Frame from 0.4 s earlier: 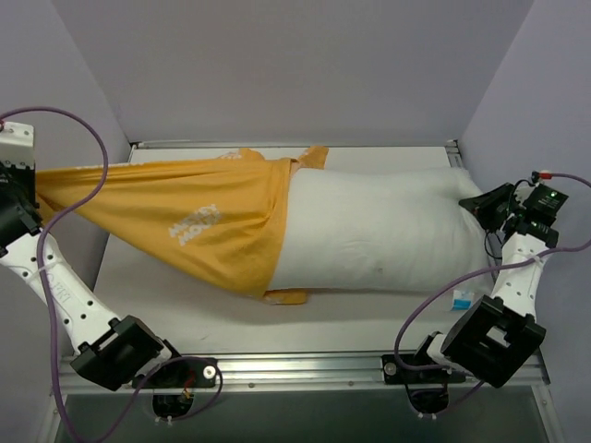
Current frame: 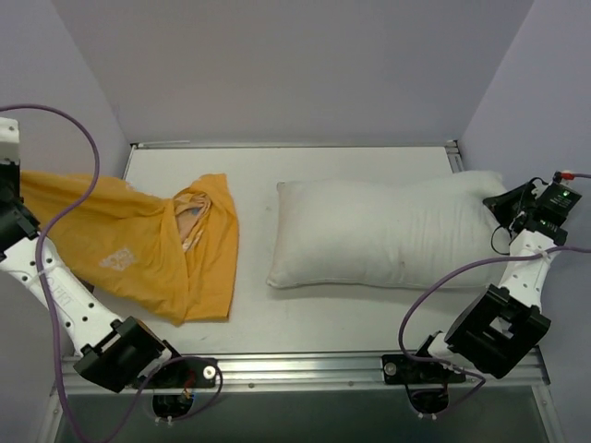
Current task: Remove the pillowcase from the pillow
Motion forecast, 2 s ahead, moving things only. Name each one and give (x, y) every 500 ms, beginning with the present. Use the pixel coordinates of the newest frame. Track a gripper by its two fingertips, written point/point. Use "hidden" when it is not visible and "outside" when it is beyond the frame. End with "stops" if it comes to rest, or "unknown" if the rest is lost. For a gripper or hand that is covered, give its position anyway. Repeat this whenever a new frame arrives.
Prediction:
orange pillowcase: (139, 244) (151, 248) (171, 258) (175, 254) (175, 253)
white pillow: (388, 233) (376, 236) (365, 236) (361, 235) (360, 234)
robot's left gripper: outside (104, 145)/(104, 145) (144, 214)/(172, 228) (134, 247)/(166, 256) (125, 269)/(159, 274)
robot's right gripper: (486, 201)/(488, 204) (475, 211)/(477, 214) (452, 204)/(469, 224) (455, 209)/(481, 234) (451, 212)/(477, 237)

